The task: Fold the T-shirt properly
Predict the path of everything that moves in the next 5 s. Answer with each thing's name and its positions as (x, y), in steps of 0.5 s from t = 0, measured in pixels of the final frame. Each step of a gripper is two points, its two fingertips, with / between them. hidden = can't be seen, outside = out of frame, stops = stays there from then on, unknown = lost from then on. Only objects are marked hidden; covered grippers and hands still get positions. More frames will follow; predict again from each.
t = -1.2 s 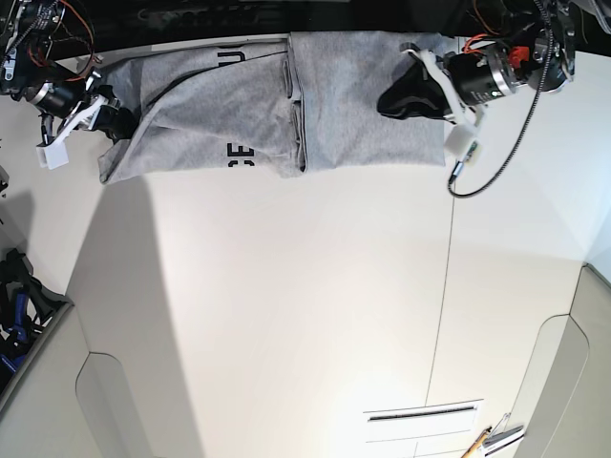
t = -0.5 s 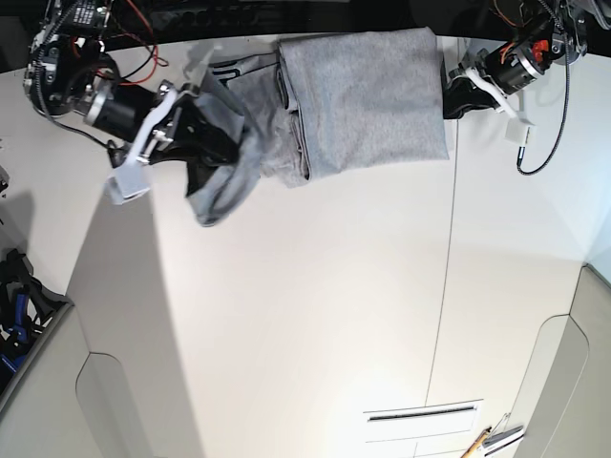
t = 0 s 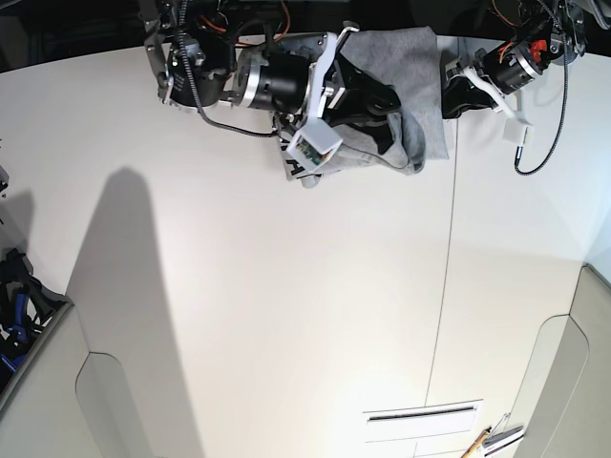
grey T-shirt with black lettering: (359, 101) (357, 101) (355, 100) (355, 100) (355, 100) (355, 100) (357, 103) (357, 103) (357, 103) (357, 103) (338, 121)
robot's left gripper: (431, 103)/(430, 102) (431, 103)/(430, 102) (431, 104)/(430, 104) (453, 103)/(445, 98) (390, 65)/(377, 55) (369, 56)/(364, 51) (434, 74)/(433, 74) (448, 67)/(434, 57) (493, 85)/(478, 77) (546, 99)/(545, 98) (540, 95)/(539, 95)
robot's right gripper: (386, 115)/(384, 117) (403, 127)/(401, 130) (458, 90)/(439, 120) (307, 171)/(282, 189) (292, 163)/(292, 163) (309, 143)/(308, 143) (309, 143)/(308, 143) (309, 143)/(309, 143) (321, 208)/(321, 209) (368, 96)/(368, 96) (345, 101)/(345, 101)

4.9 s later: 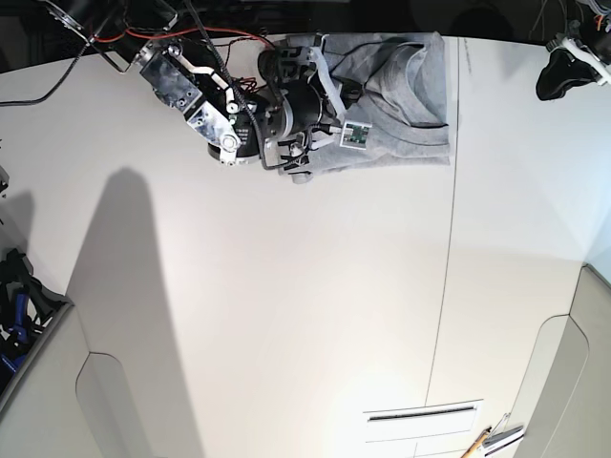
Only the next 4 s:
grey T-shirt with black lettering: (357, 103) (262, 195) (198, 183) (135, 172) (72, 160) stops
robot's left gripper: (540, 95)/(539, 94) (541, 101)/(540, 100) (541, 104)/(540, 104) (541, 108)/(540, 108) (533, 83)/(533, 83) outside outside outside outside
robot's right gripper: (348, 97)/(348, 97) (234, 172)/(233, 172) (96, 155)/(96, 155) (55, 186)/(55, 186) (59, 163)/(58, 163) outside outside outside outside

